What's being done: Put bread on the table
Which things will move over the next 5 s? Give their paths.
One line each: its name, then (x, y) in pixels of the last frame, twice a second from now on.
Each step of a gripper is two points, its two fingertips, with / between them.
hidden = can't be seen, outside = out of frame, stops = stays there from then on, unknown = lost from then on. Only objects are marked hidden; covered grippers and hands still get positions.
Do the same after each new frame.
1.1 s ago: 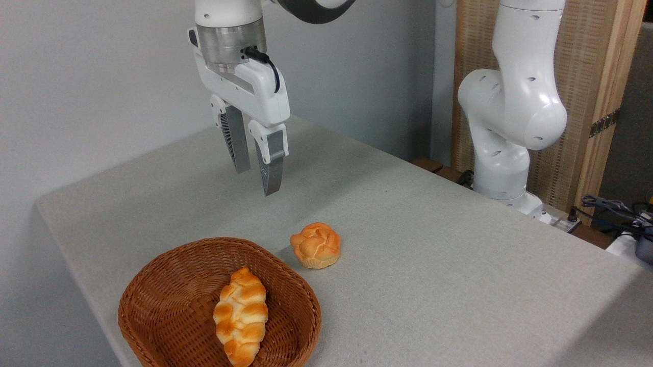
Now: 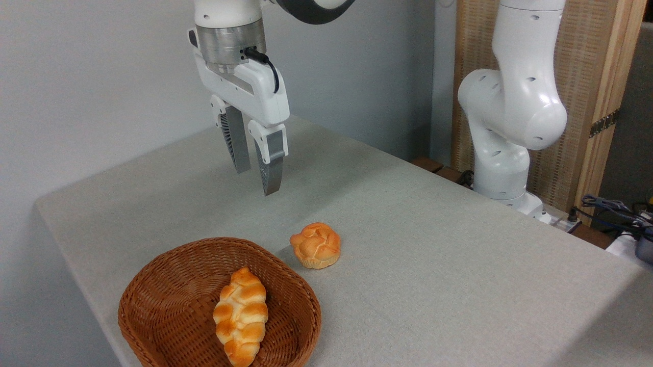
braided bread loaf: (241, 317) (241, 317) (241, 317) (241, 317) (241, 317) (240, 317) (237, 317) (233, 318) (231, 304) (234, 262) (240, 229)
robot gripper: (243, 171)/(271, 193) (243, 171)/(271, 194) (228, 180)/(257, 204) (226, 222)/(260, 248) (225, 276)/(267, 300) (219, 300)/(265, 322) (216, 304)/(262, 325) (215, 306)/(253, 324) (221, 289)/(247, 303) (227, 248)/(251, 261) (234, 215)/(257, 228)

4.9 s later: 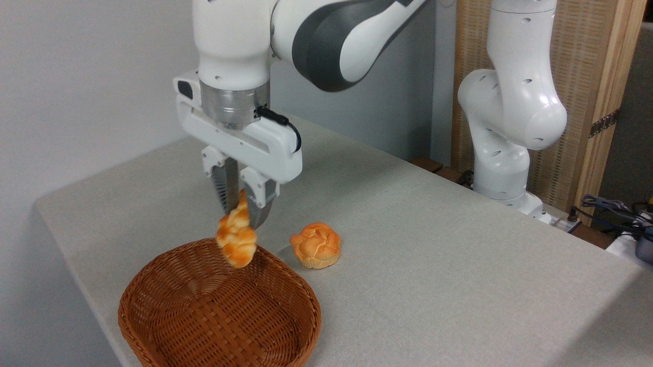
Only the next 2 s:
braided bread loaf: (237, 229) (255, 228) (273, 227) (292, 225) (292, 225)
robot gripper: (232, 216)/(254, 228) (241, 210)/(266, 225) (251, 205)/(279, 222) (261, 199)/(291, 219) (224, 180)/(253, 201)

